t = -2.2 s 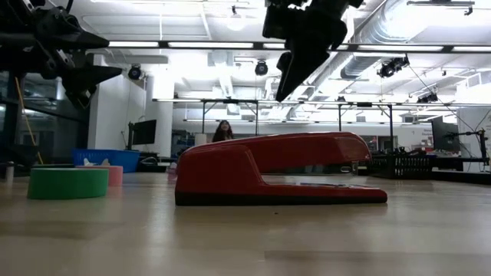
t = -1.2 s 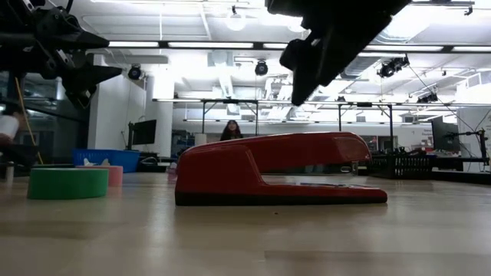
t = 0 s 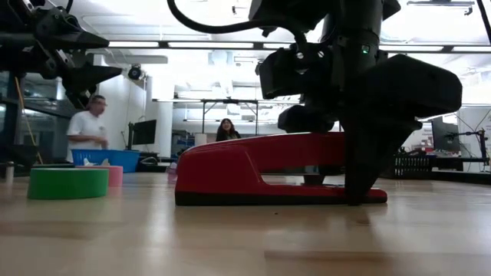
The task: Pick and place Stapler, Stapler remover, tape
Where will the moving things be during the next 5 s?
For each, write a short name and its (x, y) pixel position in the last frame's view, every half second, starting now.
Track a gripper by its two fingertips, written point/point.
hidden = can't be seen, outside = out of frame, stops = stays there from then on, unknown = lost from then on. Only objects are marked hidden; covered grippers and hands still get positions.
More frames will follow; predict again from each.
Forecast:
red stapler: (272, 170) (274, 170) (273, 170) (273, 170) (264, 154) (254, 142) (250, 138) (245, 137) (233, 134) (247, 145) (278, 167)
robot's left gripper: (120, 69)/(107, 43) (120, 69)/(107, 43) (120, 69)/(107, 43) (120, 69)/(107, 43) (120, 69)/(107, 43) (120, 70)/(107, 44) (124, 72)/(114, 47) stops
robot's right gripper: (351, 202)/(314, 194) (352, 203)/(323, 195) (348, 203)/(325, 197) (345, 201)/(324, 196) (327, 161)/(310, 162) (310, 132)/(299, 137) (308, 133)/(297, 137) (305, 133)/(294, 137) (275, 110)/(268, 116) (300, 139)/(290, 143) (341, 185)/(325, 187)

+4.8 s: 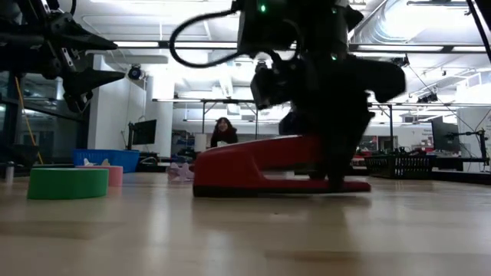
red stapler: (276, 166) (281, 169) (281, 169) (280, 169) (271, 161) (246, 122) (221, 82) (206, 59) (206, 64) (210, 66) (206, 64)
robot's left gripper: (124, 74)/(116, 46) (123, 73)/(115, 46) (123, 73)/(115, 45) (123, 73)/(115, 45) (124, 74)/(116, 46) (126, 75)/(121, 49) (131, 62)/(125, 41) (147, 41)/(143, 24) (172, 36)/(171, 29) (169, 44)/(169, 39) (182, 58)/(184, 52)
robot's right gripper: (336, 181)/(321, 182) (350, 185)/(329, 187) (353, 168)/(325, 173) (337, 170)/(313, 170) (315, 168)/(305, 168) (280, 124)/(273, 127) (243, 65)/(241, 70) (226, 59)/(227, 65) (228, 68)/(229, 73) (234, 68)/(234, 73) (230, 64)/(229, 70)

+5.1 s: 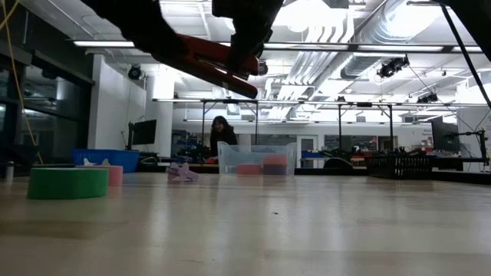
red stapler: (205, 63) (199, 60) (197, 58) (197, 58) (196, 59) (186, 63) (147, 68) (121, 92) (109, 117) (106, 127) (105, 132)
robot's left gripper: (189, 57)/(192, 49) (196, 55)/(197, 44) (195, 55)/(197, 45) (195, 54)/(196, 42) (195, 54)/(196, 42) (190, 57)/(196, 49) (147, 58)/(160, 58) (116, 90)/(131, 92) (104, 115)/(119, 116) (101, 119)/(117, 121) (101, 125)/(116, 127)
robot's right gripper: (230, 64)/(229, 70) (227, 63)/(226, 69) (224, 61)/(223, 67) (225, 62)/(223, 67) (226, 62)/(225, 68) (242, 52)/(241, 61) (256, 51)/(263, 57) (257, 54)/(264, 59) (259, 58)/(265, 62) (260, 60)/(265, 63) (256, 58)/(261, 61)

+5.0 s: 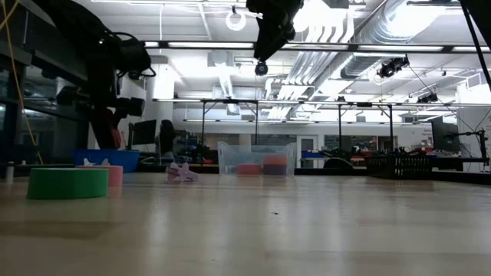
red stapler: (105, 132) (105, 144) (104, 146) (104, 146) (104, 146) (104, 146) (104, 146) (104, 146) (104, 146) hidden hidden
robot's left gripper: (101, 125)/(116, 127) (100, 136)/(116, 138) (97, 137)/(117, 140) (96, 140)/(123, 142) (106, 120)/(130, 119) (119, 102)/(140, 97) (114, 113)/(133, 103) (96, 119)/(116, 112) (83, 127)/(105, 124) (80, 147)/(115, 151) (78, 165)/(115, 172)

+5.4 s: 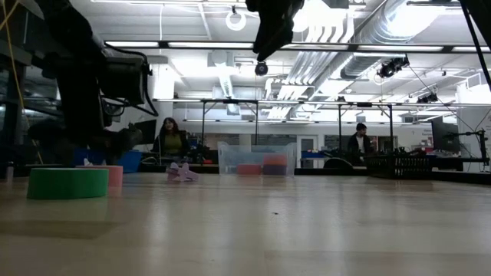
cream staple remover: (97, 168) (97, 168) hidden (116, 153) (177, 104) (215, 51) (217, 44) (217, 41) (218, 39) (230, 54) (243, 70)
robot's left gripper: (80, 174)/(117, 178) (84, 179)/(112, 181) (91, 184)/(102, 184) (117, 169)/(125, 168) (185, 115)/(188, 112) (215, 61)/(218, 56) (218, 54)/(219, 49) (221, 49)/(222, 44) (221, 48)/(222, 43) (220, 51)/(222, 41) (215, 58)/(218, 49)
robot's right gripper: (255, 52)/(259, 60) (255, 53)/(259, 60) (255, 53)/(259, 60) (255, 51)/(258, 60) (248, 35)/(246, 48) (230, 24)/(228, 37) (221, 31)/(220, 43) (219, 36)/(218, 45) (219, 37)/(218, 42) (220, 40)/(220, 45) (242, 66)/(243, 68)

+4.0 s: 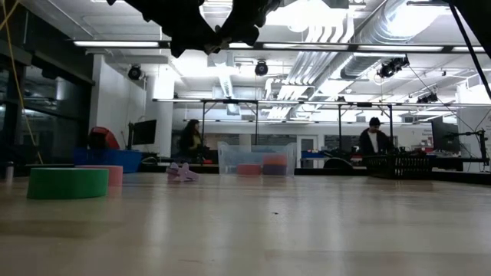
cream staple remover: (218, 39) (230, 54) (243, 70) (252, 90) (269, 130) (314, 143) (344, 149) (374, 156) hidden hidden hidden
robot's left gripper: (221, 48)/(222, 43) (220, 51)/(222, 41) (215, 58)/(218, 49) (188, 60)/(193, 56) (183, 65)/(186, 62) (183, 65)/(184, 60) (183, 65)/(184, 59) (182, 65)/(182, 59) stops
robot's right gripper: (219, 37)/(218, 42) (220, 40)/(220, 45) (242, 66)/(243, 68) (252, 86)/(254, 88) (267, 126)/(272, 125) (311, 141)/(316, 139) (345, 153)/(351, 151) (370, 146)/(376, 143) (371, 145)/(378, 142) (376, 140)/(382, 138) (386, 156)/(397, 153)

